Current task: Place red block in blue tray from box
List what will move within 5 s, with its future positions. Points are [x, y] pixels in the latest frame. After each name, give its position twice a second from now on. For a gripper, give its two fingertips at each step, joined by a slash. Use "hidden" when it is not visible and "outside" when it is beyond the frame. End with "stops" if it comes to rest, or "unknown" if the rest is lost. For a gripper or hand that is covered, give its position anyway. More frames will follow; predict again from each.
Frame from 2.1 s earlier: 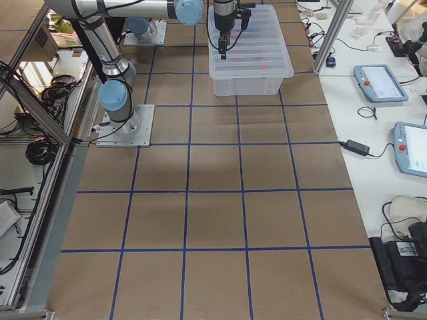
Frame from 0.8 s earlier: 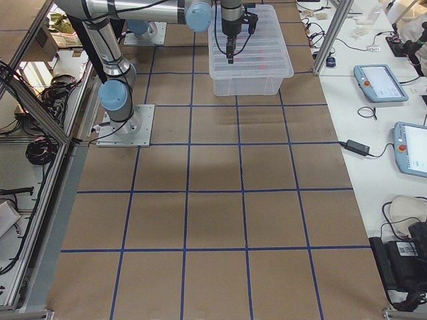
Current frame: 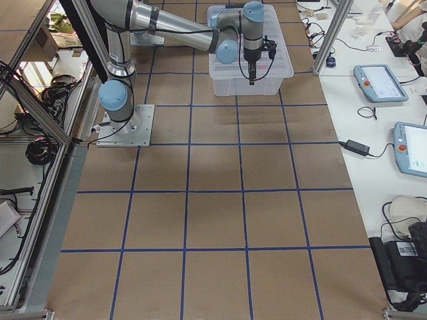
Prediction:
clear plastic box lid: [248, 41] [249, 45] [250, 49] [251, 55] [252, 61] [252, 64] stops
robot gripper: [252, 85]/[252, 81] [254, 91]/[253, 87] [256, 98]/[255, 94] [257, 106]/[256, 102] [258, 111]/[257, 107] [260, 108]/[259, 104] [261, 104]/[261, 100] [255, 87]/[254, 84] [247, 68]/[247, 65] [240, 49]/[239, 46] [238, 45]/[238, 42]

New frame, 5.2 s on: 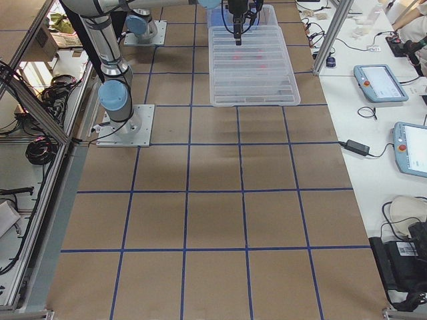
robot gripper: [238, 45]/[238, 42] [238, 45]/[238, 42] [238, 45]/[238, 42] [238, 45]/[238, 42] [238, 45]/[238, 42] [238, 45]/[238, 42] [238, 45]/[238, 42] [238, 45]/[238, 42] [238, 45]/[238, 42] [241, 52]/[240, 49] [245, 64]/[245, 61]

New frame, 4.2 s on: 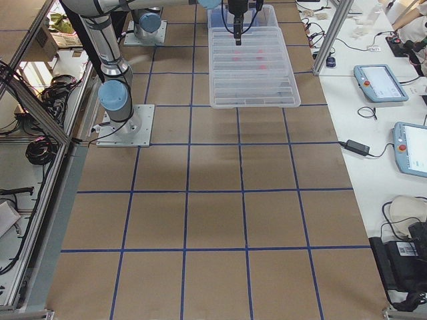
clear plastic box lid: [252, 67] [252, 67] [252, 67] [252, 67] [252, 67] [252, 66] [252, 63] [251, 59] [251, 54] [250, 50] [249, 45]
robot gripper: [238, 45]/[238, 42] [242, 57]/[242, 54] [246, 69]/[246, 65] [251, 81]/[251, 77] [252, 97]/[254, 93] [253, 114]/[257, 110] [254, 121]/[258, 118] [255, 116]/[259, 112] [255, 110]/[259, 107] [255, 105]/[259, 101] [254, 98]/[258, 95]

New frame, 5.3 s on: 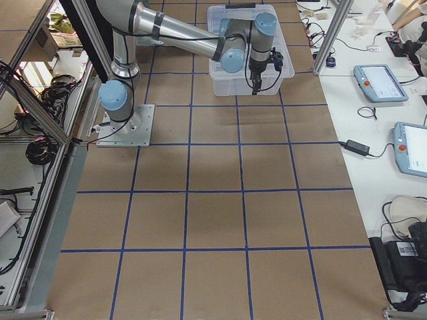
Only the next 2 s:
robot gripper: [254, 95]/[258, 91] [256, 93]/[260, 89] [251, 80]/[254, 77] [243, 60]/[244, 57] [238, 48]/[238, 45]

